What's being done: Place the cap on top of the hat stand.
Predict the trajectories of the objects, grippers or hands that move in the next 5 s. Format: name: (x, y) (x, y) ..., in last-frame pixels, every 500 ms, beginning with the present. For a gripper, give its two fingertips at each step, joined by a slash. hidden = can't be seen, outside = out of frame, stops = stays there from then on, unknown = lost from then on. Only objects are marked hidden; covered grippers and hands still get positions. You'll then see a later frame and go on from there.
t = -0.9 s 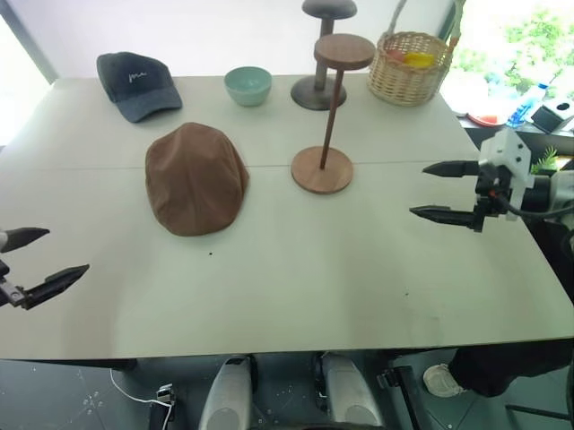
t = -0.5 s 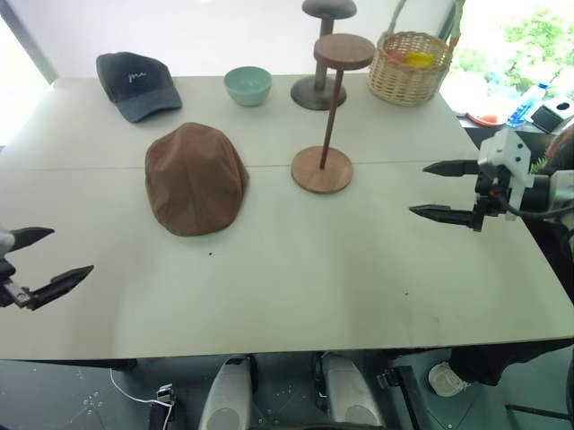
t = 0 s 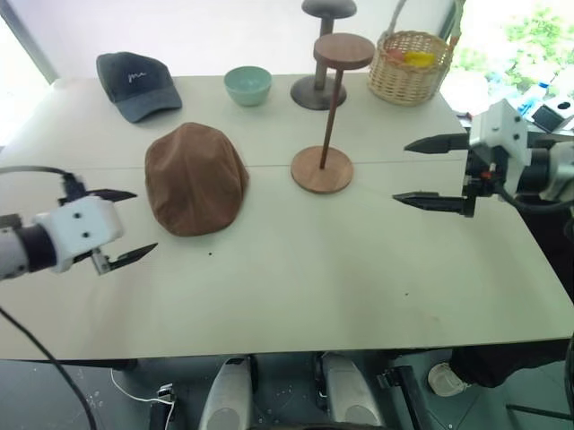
brown flat cap: (196, 179) (198, 179) (201, 179) (205, 170) (208, 162) (205, 39) (326, 3) (341, 53) (348, 82) (347, 85) (338, 83)
left gripper: (138, 195)/(158, 243) (174, 196)/(183, 234) (206, 195)/(205, 225) (195, 177)/(197, 193) (191, 171)/(194, 178) (170, 36)/(174, 42) outside (307, 40)/(305, 47) (317, 54)/(320, 104) (271, 53)/(289, 115) (188, 97)/(192, 133)
right gripper: (404, 149)/(392, 196) (396, 139)/(384, 195) (389, 131)/(378, 193) (391, 120)/(378, 184) (392, 115)/(378, 179) (438, 81)/(413, 142) (459, 65)/(427, 123) (465, 56)/(430, 116) (461, 56)/(426, 116) (452, 73)/(419, 133) (369, 110)/(341, 166)

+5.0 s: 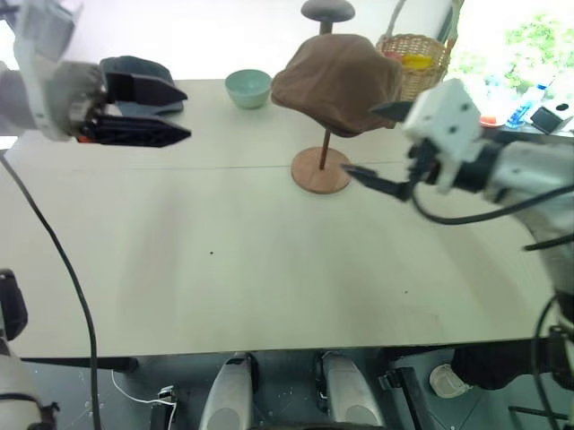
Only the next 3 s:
brown flat cap: (338, 83) (335, 82) (325, 65) (315, 47) (324, 61) (328, 73) (330, 80)
left gripper: (188, 97)/(192, 133) (190, 99)/(192, 133) (188, 90)/(192, 123) (186, 82)/(192, 113) (182, 72)/(190, 104) (180, 64)/(190, 96) (181, 60)/(191, 91)
right gripper: (369, 110)/(341, 166) (337, 93)/(307, 143) (327, 72)/(312, 104) (316, 51)/(317, 65) (337, 62)/(335, 82) (365, 77)/(350, 115) (400, 90)/(373, 140)

